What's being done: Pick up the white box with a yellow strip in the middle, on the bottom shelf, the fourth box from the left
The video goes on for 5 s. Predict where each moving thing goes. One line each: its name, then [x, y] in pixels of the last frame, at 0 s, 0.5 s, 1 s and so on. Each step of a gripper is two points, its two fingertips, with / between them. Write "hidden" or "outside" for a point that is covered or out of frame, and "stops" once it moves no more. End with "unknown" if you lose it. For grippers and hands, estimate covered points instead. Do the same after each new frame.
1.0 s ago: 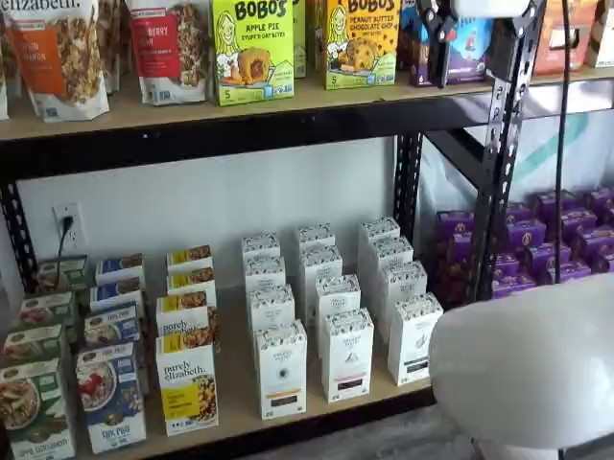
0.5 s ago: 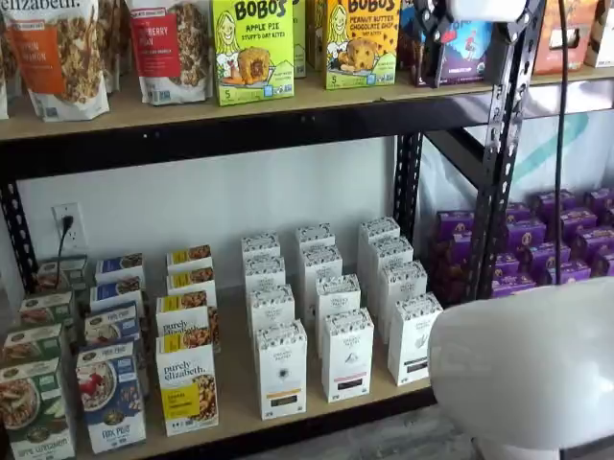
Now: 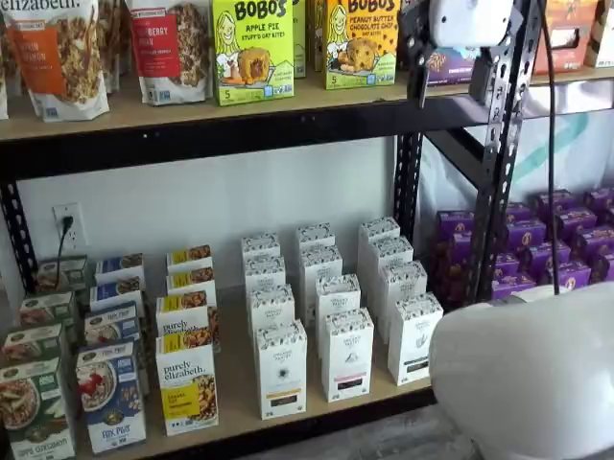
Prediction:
gripper: [417, 99]/[474, 96] [395, 136]/[449, 132] [368, 182]/[419, 177] [351, 215]/[401, 206] [341, 238]/[389, 227] [329, 247]/[375, 237] [311, 259]/[355, 248] [298, 277]/[341, 266] [286, 292]/[327, 281] [278, 305]/[317, 296] [274, 317]/[312, 310]

